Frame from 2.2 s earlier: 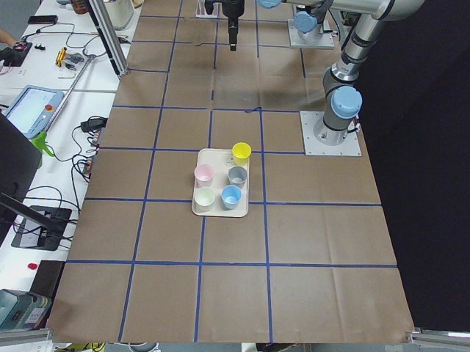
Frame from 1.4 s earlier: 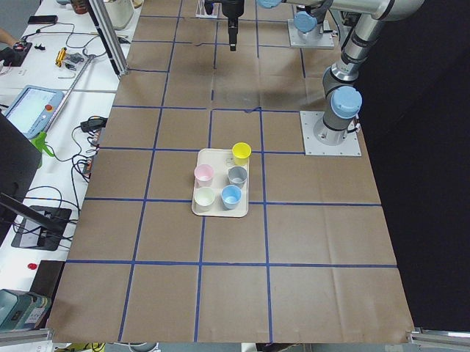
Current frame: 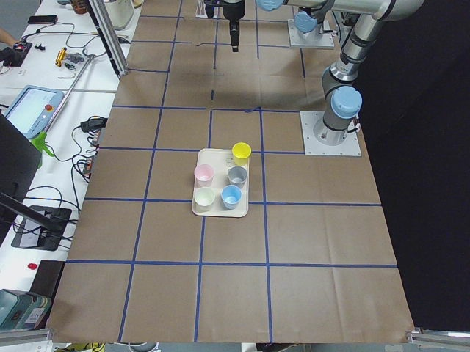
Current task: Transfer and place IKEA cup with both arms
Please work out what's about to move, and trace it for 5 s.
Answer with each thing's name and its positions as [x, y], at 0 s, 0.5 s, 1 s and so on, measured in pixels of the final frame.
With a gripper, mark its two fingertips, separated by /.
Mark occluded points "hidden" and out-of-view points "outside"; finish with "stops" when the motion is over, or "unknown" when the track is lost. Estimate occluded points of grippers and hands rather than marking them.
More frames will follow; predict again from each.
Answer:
robot's left gripper: [236, 52]/[236, 37] [241, 54]/[242, 33] [238, 44]/[238, 20] [235, 28]/[233, 3] [225, 16]/outside [223, 10]/outside [226, 6]/outside outside outside outside [225, 28]/[225, 27]
robot's right gripper: outside outside outside outside/[223, 3] outside/[224, 9] stops

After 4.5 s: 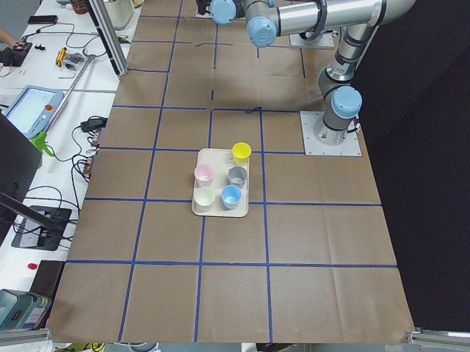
light blue cup: hidden hidden hidden [210, 110] [209, 131] [210, 146] [213, 151] [214, 154] stops
robot's left gripper: outside [225, 27]/[225, 26] [218, 70]/[218, 70] [211, 104]/[211, 103] [210, 128]/[210, 128] [213, 139]/[213, 139] [216, 143]/[216, 143] [217, 145]/[217, 145] [216, 151]/[217, 142] [217, 134]/[220, 119] [218, 85]/[220, 71]
robot's right gripper: outside/[224, 7] outside/[226, 8] outside outside stops

